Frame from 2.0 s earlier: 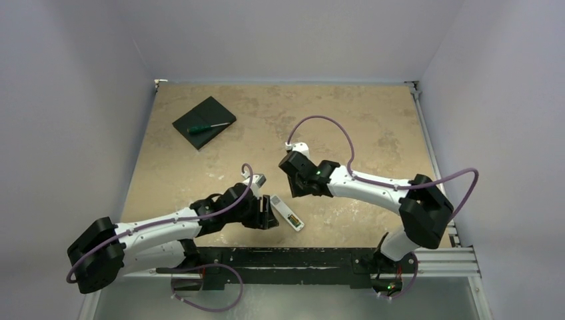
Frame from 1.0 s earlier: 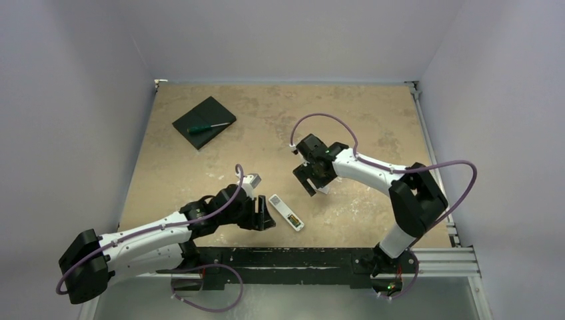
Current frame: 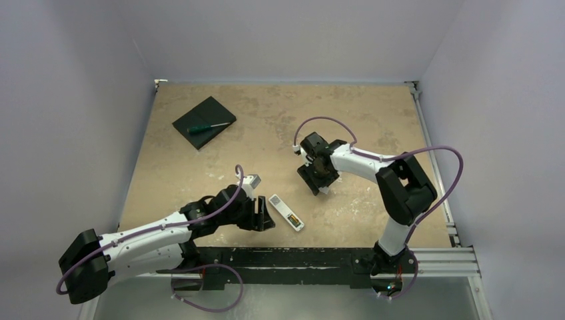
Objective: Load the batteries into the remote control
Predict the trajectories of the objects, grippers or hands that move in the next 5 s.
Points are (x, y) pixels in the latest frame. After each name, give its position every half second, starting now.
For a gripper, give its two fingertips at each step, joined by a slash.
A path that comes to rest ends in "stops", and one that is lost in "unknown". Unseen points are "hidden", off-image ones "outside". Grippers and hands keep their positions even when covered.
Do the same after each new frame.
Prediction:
small white battery cover: (322, 187) (322, 187) (322, 188) (321, 190) (318, 196) (314, 202) (306, 211) (299, 219) stops
robot's right gripper: (315, 193)/(327, 184) (316, 192)/(324, 186) (316, 191)/(323, 187) (316, 192)/(321, 189) (315, 199)/(320, 196) (309, 203)/(314, 200) (301, 216)/(305, 212) (296, 224)/(301, 221) stops

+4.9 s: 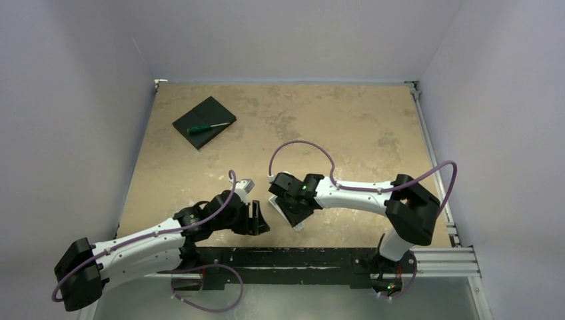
robot's left gripper: (257, 226)/(269, 228) (257, 226)/(269, 228) (257, 223)/(270, 224) (266, 205)/(278, 207) (283, 195)/(283, 195) (293, 190)/(293, 190) (293, 192)/(293, 192) (290, 193)/(290, 193) (287, 194)/(287, 194) (279, 198)/(279, 198) (273, 202)/(273, 202)

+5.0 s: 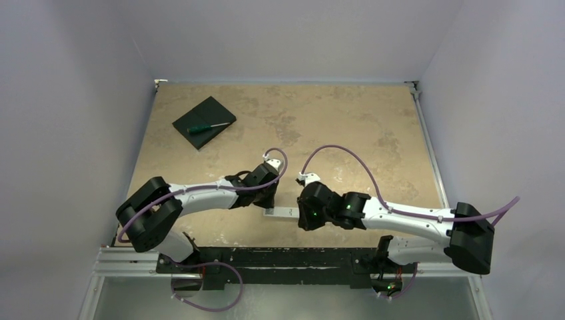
robot's left gripper: (273, 203)/(273, 203) (266, 207)/(266, 207) (254, 202)/(265, 204) (250, 209)/(263, 211) (254, 216)/(268, 217) (256, 215)/(271, 216) (258, 213)/(272, 213) stops
robot's right gripper: (299, 225)/(301, 224) (297, 217)/(305, 215) (301, 207)/(310, 204) (304, 201)/(314, 199) (305, 202)/(314, 200) (306, 203)/(314, 201) (306, 206)/(314, 204) (305, 208)/(313, 206) (304, 208)/(312, 206) (302, 209)/(309, 207) (302, 208)/(307, 207)

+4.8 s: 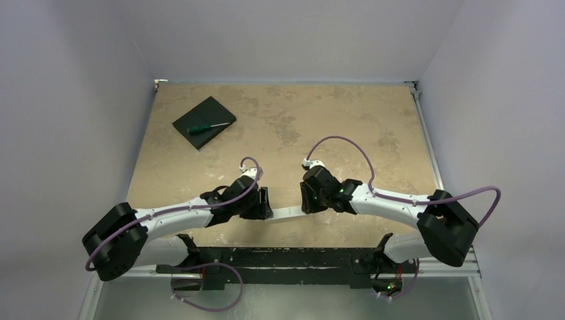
robot's left gripper: (260, 212)/(271, 213) (261, 212)/(272, 213) (262, 212)/(273, 213) (262, 212)/(273, 213) (257, 213)/(270, 214) (255, 210)/(268, 212) (250, 211)/(264, 211) (247, 211)/(261, 211) stops
robot's right gripper: (303, 208)/(308, 207) (302, 209)/(306, 207) (302, 209)/(306, 208) (300, 211)/(310, 208) (298, 208)/(313, 202) (286, 215)/(303, 199) (279, 225)/(292, 205) (283, 222)/(296, 201) (290, 222)/(299, 204) (291, 220)/(296, 211) (290, 221)/(296, 213)

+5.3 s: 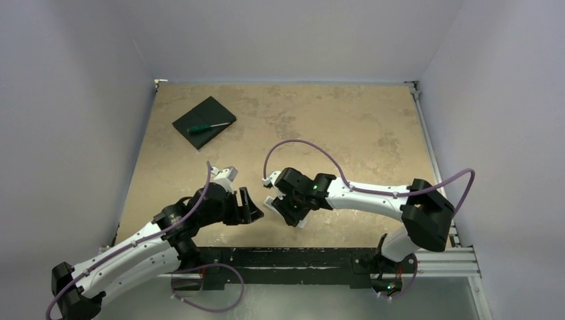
white remote control: (286, 212) (282, 211) (279, 213) (277, 218) (275, 218) (275, 218) (275, 218) (273, 217) (269, 217) stops
small white battery cover: (296, 219) (291, 220) (288, 226) (284, 231) (283, 231) (283, 232) (283, 231) (281, 230) (277, 229) stops
robot's left gripper: (249, 214)/(262, 213) (258, 215)/(271, 214) (268, 209)/(277, 209) (272, 205)/(278, 205) (274, 205)/(277, 206) (273, 204)/(275, 206) (273, 205)/(274, 206) (267, 205)/(271, 204) (262, 207)/(267, 204) stops
robot's right gripper: (288, 222)/(295, 214) (283, 225)/(289, 218) (281, 226)/(285, 221) (279, 233)/(281, 229) (278, 230)/(279, 226) (279, 229)/(279, 226) (280, 231)/(281, 226) (278, 221)/(285, 214) (274, 229)/(284, 220) (270, 229)/(279, 222) (267, 228)/(275, 222)

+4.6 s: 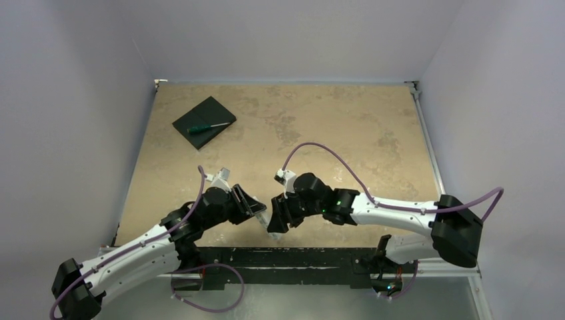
white remote control: (266, 217) (266, 218) (266, 218) (266, 218) (273, 212) (279, 205) (276, 201) (274, 203) stops
robot's right gripper: (268, 230)/(277, 223) (267, 228)/(274, 223) (269, 227)/(273, 224) (269, 227)/(273, 224) (271, 222)/(274, 220) (282, 210)/(286, 209) (279, 206)/(282, 206) (277, 209)/(280, 209) (275, 209)/(280, 209) (275, 208)/(280, 208) (279, 206)/(285, 207)

